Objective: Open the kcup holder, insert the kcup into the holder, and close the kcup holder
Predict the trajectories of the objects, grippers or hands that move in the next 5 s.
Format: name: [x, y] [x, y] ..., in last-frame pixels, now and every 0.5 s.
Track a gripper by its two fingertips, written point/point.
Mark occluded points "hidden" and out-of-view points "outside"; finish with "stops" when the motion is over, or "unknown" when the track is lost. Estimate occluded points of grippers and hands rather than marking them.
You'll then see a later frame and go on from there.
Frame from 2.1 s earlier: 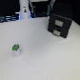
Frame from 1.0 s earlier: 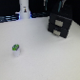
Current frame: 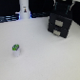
black k-cup holder drawer with silver handle: [60, 21] [60, 21] [60, 21] [60, 21] [60, 21] [60, 21] [60, 21] [60, 21] [60, 22] [60, 23] [59, 25]
white robot gripper with teal fingertips: [55, 10]/[66, 14] [56, 15]/[66, 19] [56, 19]/[66, 23] [56, 20]/[65, 24] [54, 18]/[63, 22] [53, 21]/[63, 25] [53, 23]/[63, 26] [55, 23]/[63, 26] [55, 24]/[63, 26] [54, 26]/[62, 28] [53, 30]/[61, 33]

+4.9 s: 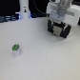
black k-cup holder drawer with silver handle: [59, 24] [59, 26] [58, 28] [58, 29] stops
white robot gripper with teal fingertips: [53, 29]/[62, 32] [52, 33]/[61, 36] [51, 35]/[60, 39] [50, 37]/[60, 42] [49, 38]/[60, 43] [47, 37]/[59, 45] [43, 36]/[55, 46] [38, 37]/[45, 49] [33, 39]/[35, 52] [27, 40]/[26, 54] [20, 42]/[19, 56]

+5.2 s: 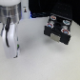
white k-cup with green lid: [16, 50] [16, 50] [16, 50] [16, 50] [16, 50] [16, 50] [17, 47] [20, 39] [27, 26] [35, 17] [42, 13]
white robot gripper with teal fingertips: [17, 42]/[16, 57] [16, 45]/[14, 60] [17, 42]/[16, 56] [18, 42]/[17, 54] [18, 44]/[17, 54] [17, 46]/[16, 53] [18, 45]/[17, 51] [21, 36]/[21, 43] [26, 24]/[28, 30] [33, 15]/[38, 19] [40, 11]/[45, 14]

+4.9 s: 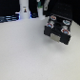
white k-cup with green lid: [41, 13] [46, 12] [52, 11] [54, 12] [54, 14] [55, 15] [58, 15] [57, 17] [58, 16] [60, 17] [58, 20]
white robot gripper with teal fingertips: [39, 11]/[44, 14] [44, 10]/[50, 13] [49, 10]/[55, 12] [50, 11]/[57, 14] [50, 13]/[57, 15] [52, 14]/[58, 17] [54, 14]/[61, 17] [53, 16]/[60, 19] [55, 15]/[62, 18] [56, 16]/[63, 19] [55, 19]/[62, 22]

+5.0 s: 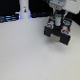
white k-cup with green lid: [58, 20] [58, 21] [58, 23] [58, 24] [58, 25] [58, 25] [58, 26] [58, 26] hidden hidden hidden
black k-cup holder drawer with silver handle: [58, 30] [58, 30] [58, 29] [58, 29] [58, 29] [58, 29] [58, 29] [58, 29] [58, 29] [58, 29] [58, 28]
white robot gripper with teal fingertips: [55, 19]/[62, 22] [55, 20]/[62, 23] [55, 22]/[61, 25] [54, 22]/[62, 25] [54, 21]/[64, 24] [53, 20]/[66, 23] [51, 21]/[64, 24] [48, 27]/[62, 31] [47, 35]/[62, 39] [48, 41]/[61, 42] [50, 40]/[62, 40]

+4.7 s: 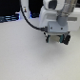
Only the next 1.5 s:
black k-cup holder drawer with silver handle: [58, 29] [58, 27] [59, 25] [60, 23]
white robot gripper with teal fingertips: [48, 42]/[61, 42] [51, 39]/[63, 38] [55, 35]/[64, 34] [58, 32]/[66, 29]

